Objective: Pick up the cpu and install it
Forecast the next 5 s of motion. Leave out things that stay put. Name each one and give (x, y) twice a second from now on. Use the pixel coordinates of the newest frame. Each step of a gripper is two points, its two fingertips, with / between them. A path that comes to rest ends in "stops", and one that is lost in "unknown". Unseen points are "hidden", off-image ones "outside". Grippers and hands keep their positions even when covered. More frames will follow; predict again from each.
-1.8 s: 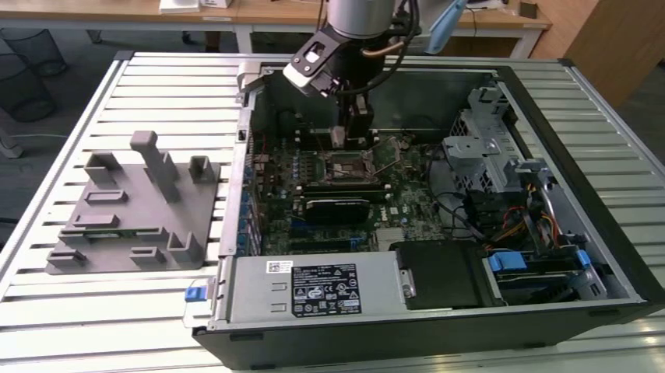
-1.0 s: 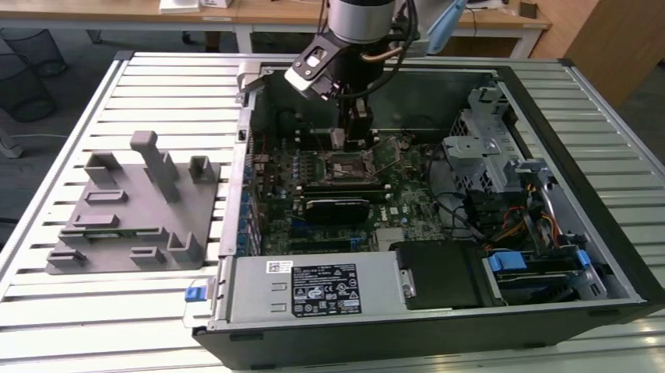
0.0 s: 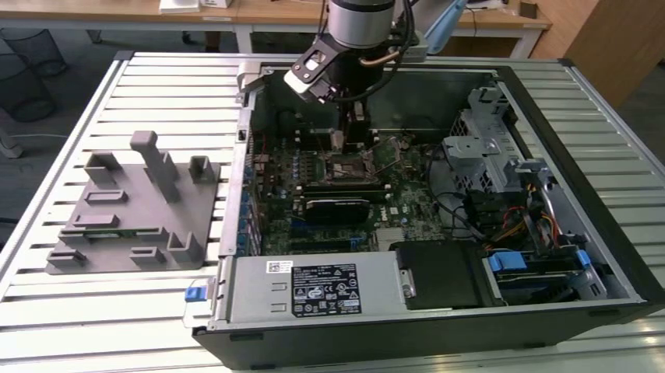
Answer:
square silver CPU: (346, 140) (346, 142) (346, 144) (346, 147) (346, 150) (346, 153) (346, 156) (347, 159) stops
gripper: (348, 156)/(344, 137) (348, 157)/(344, 138) (348, 162)/(345, 143) (348, 165)/(345, 147) (348, 168)/(345, 149) (348, 170)/(345, 152) (348, 173)/(345, 154) (349, 174)/(346, 156) stops

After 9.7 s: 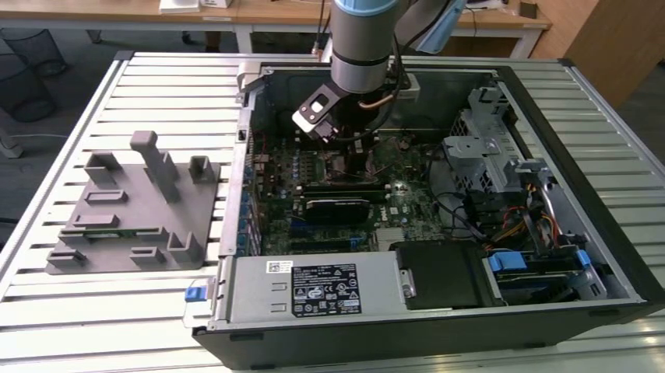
gripper: (349, 180)/(345, 159) (349, 179)/(345, 158) (349, 175)/(346, 155) (349, 171)/(346, 157) (348, 165)/(347, 159) (348, 161)/(348, 160) (348, 159)/(348, 159) (348, 158)/(348, 157) (348, 156)/(348, 156) stops

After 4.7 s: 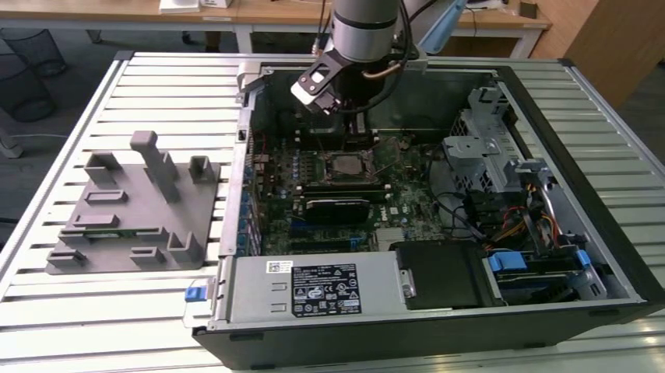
gripper: (349, 153)/(349, 153) (349, 149)/(349, 149) (350, 143)/(350, 143) (350, 142)/(350, 141) (351, 147)/(351, 147) (358, 149)/(358, 149) (368, 149)/(368, 149) (374, 149)/(374, 149) (378, 150)/(378, 149) (381, 148)/(381, 148) (385, 148)/(385, 148)

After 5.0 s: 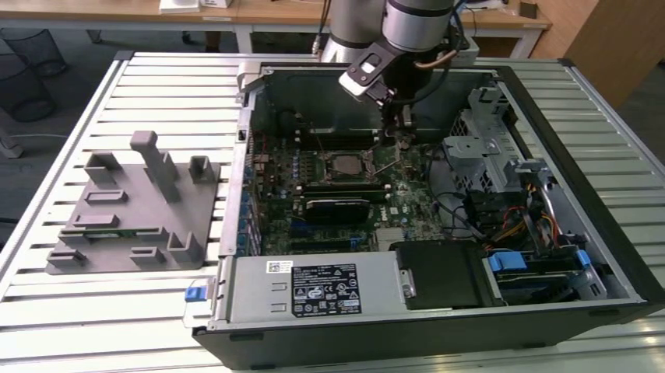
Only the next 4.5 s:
gripper: (385, 148)/(385, 148) (389, 147)/(389, 146) (392, 145)/(392, 145) (396, 145)/(396, 145) (401, 145)/(401, 145) (404, 145)/(404, 145) (406, 146)/(406, 146) (407, 147)/(407, 147) stops

